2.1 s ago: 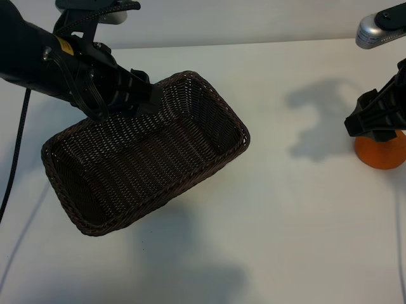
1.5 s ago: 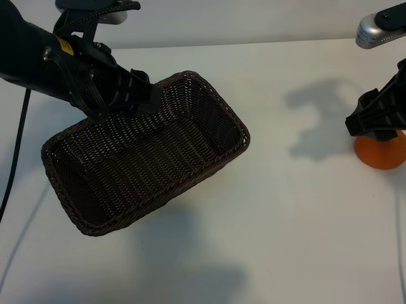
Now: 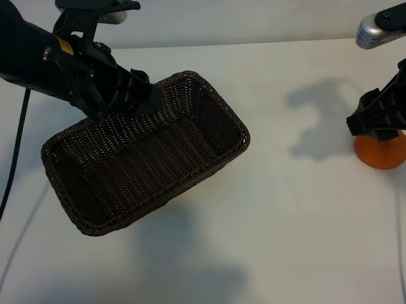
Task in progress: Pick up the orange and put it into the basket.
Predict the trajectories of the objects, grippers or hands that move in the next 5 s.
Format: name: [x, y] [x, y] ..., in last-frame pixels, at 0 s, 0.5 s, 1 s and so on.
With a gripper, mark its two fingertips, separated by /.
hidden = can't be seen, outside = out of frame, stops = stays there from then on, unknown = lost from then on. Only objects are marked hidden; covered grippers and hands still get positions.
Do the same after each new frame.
dark brown wicker basket: [145, 154] [145, 154] [145, 154] [145, 154] [145, 154] [145, 154] [145, 154] [145, 154] [149, 157] [160, 164] [161, 166]
robot's left gripper: [128, 99]/[160, 105] [106, 92]/[140, 98] outside/[31, 122] [11, 169]/[50, 156] [28, 189]/[64, 175] [29, 198]/[63, 182] [51, 192]/[82, 176] [65, 198]/[94, 182] [70, 206]/[98, 190] [80, 199]/[99, 188] [81, 198]/[100, 187]
robot's right gripper: [355, 126]/[387, 114] [355, 126]/[387, 114] [356, 130]/[388, 118] [356, 131]/[388, 118] [357, 131]/[388, 118] [357, 133]/[389, 120] [357, 134]/[389, 121] [358, 136]/[390, 123] stops

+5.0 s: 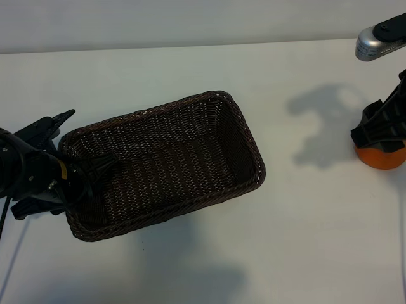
dark brown wicker basket: [161, 166] [145, 169] [154, 169] [171, 169] [179, 132] [198, 115] [204, 121] [204, 130] [205, 134] [206, 136] [207, 137]
robot's left gripper: [81, 198]/[100, 187] [60, 179]/[80, 168] [81, 174]/[97, 165] [98, 163]/[112, 154] [94, 119]/[107, 110] [118, 109]/[130, 99] [130, 120]/[142, 110] [133, 128]/[144, 119] [133, 132]/[145, 123] [133, 133]/[147, 121] [135, 137]/[155, 118]

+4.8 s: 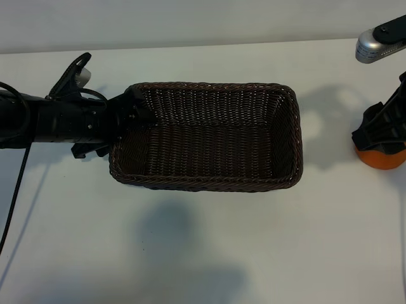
robot's left gripper: [133, 136]/[154, 118] [135, 138]/[156, 121] [120, 143]/[144, 128] [91, 141]/[120, 131] [34, 120]/[69, 116] outside outside outside outside outside outside

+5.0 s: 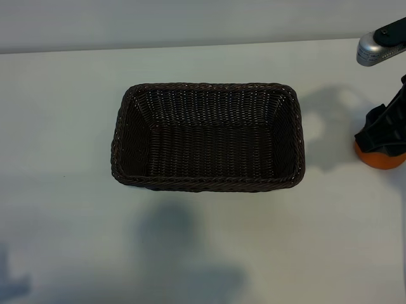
orange: [381, 145] [381, 145] [381, 145] [381, 145] [381, 145] [381, 145] [379, 144] [380, 143] [385, 134] [383, 120] [373, 108]
robot's right gripper: [364, 144]/[395, 130] [364, 143]/[395, 129] [365, 122]/[398, 109] [367, 117]/[404, 107] [375, 114]/outside [365, 124]/[399, 123] [356, 137]/[387, 135] [372, 135]/[379, 134] [379, 130]/[385, 129] outside [374, 86]/[381, 85]

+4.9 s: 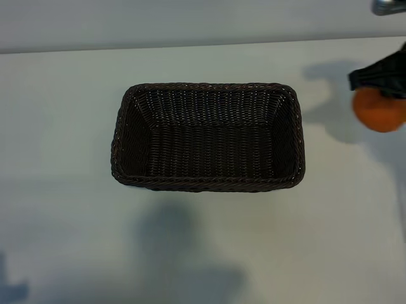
orange: [381, 107] [330, 115] [279, 123] [251, 130] [242, 140] [243, 147] [242, 148] [239, 151] stops
robot's right gripper: [385, 88]/[392, 87] [322, 91]/[328, 89] [267, 112]/[272, 110] [240, 106]/[244, 103] [237, 132]/[242, 130] [235, 137]/[240, 135] [233, 138]/[242, 133] [225, 146]/[255, 129] [216, 96]/[247, 78] [301, 39]/[335, 27] outside

